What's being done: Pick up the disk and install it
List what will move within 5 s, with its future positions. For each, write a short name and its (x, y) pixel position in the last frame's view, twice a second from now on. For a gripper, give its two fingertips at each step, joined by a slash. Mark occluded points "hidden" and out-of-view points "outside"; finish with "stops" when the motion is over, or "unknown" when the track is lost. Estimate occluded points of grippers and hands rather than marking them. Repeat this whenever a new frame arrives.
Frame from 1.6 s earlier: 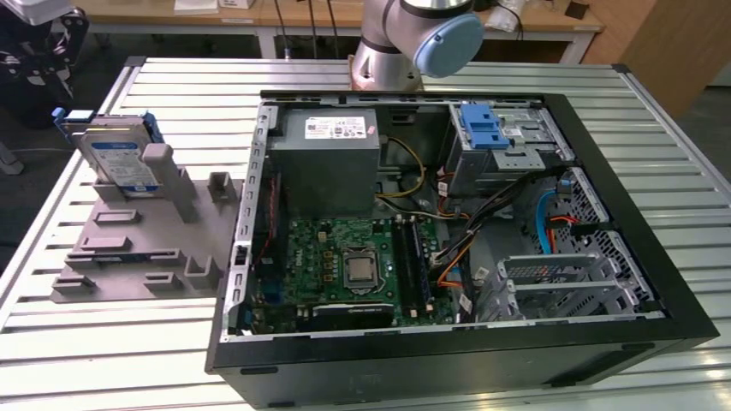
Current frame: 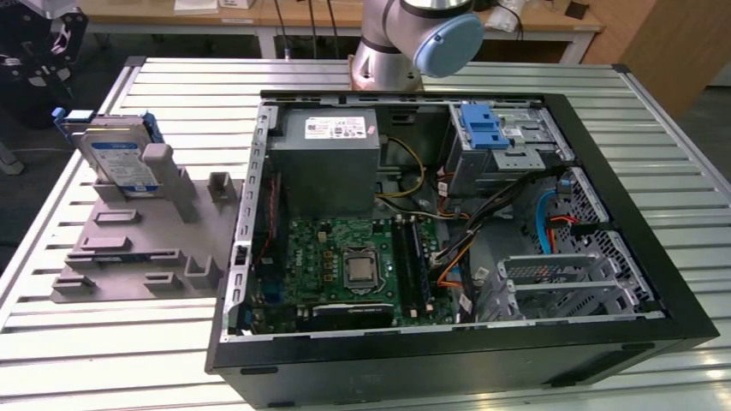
black robot gripper: (34, 107)/(69, 97) (36, 108)/(69, 96) (38, 108)/(69, 94) (40, 109)/(69, 93) (42, 110)/(70, 92) (44, 110)/(69, 90) (47, 110)/(69, 88) (49, 110)/(69, 87) stops

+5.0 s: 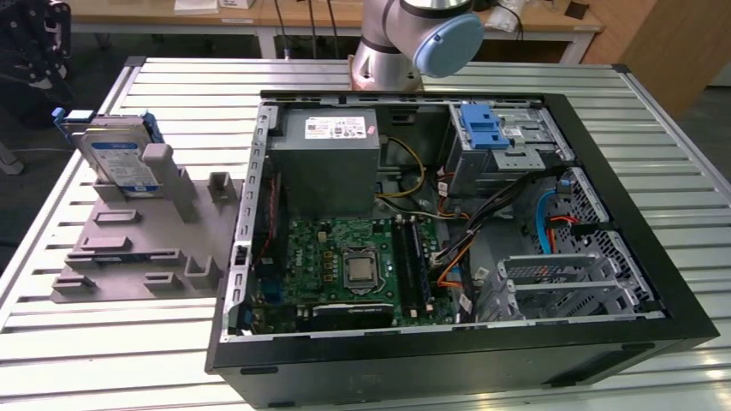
black robot gripper: (54, 111)/(67, 83) (54, 111)/(67, 83) (54, 111)/(66, 83) (54, 111)/(67, 84) (54, 115)/(70, 87) (54, 118)/(74, 90) (55, 122)/(77, 93) (56, 125)/(80, 96) (58, 128)/(83, 99) (61, 131)/(85, 102) (63, 134)/(87, 104)

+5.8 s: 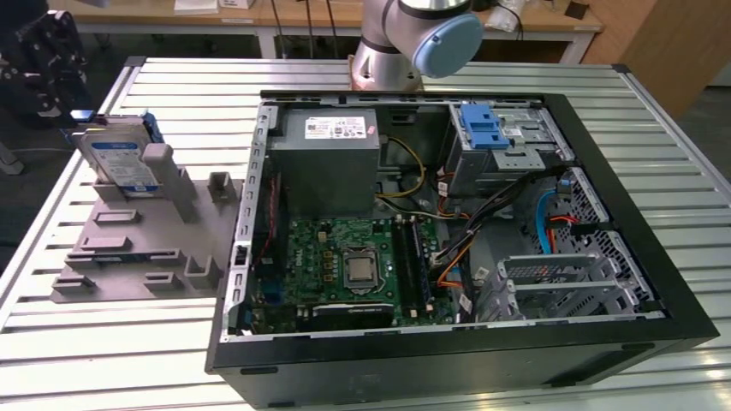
black robot gripper: (66, 137)/(89, 106) (68, 139)/(90, 108) (70, 140)/(91, 109) (72, 142)/(91, 111) (73, 142)/(92, 111) (73, 143)/(93, 112) (75, 144)/(93, 113) (78, 145)/(95, 115) (81, 146)/(97, 117) stops

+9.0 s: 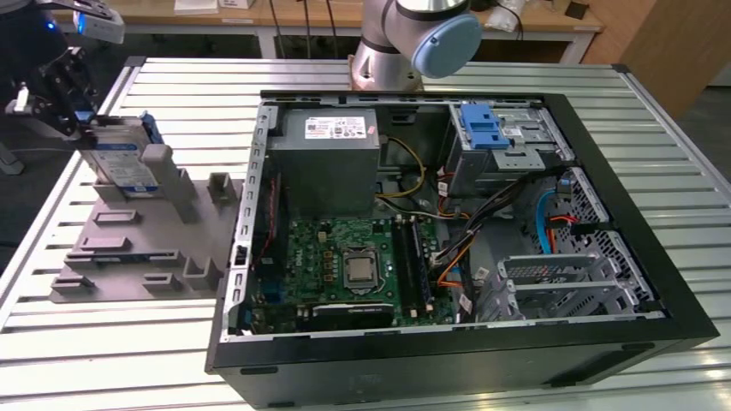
black robot gripper: (90, 145)/(95, 134) (89, 144)/(94, 132) (88, 142)/(93, 131) (88, 141)/(92, 129) (87, 139)/(91, 128) (86, 138)/(90, 127) (85, 137)/(89, 125) (84, 135)/(88, 124) stops

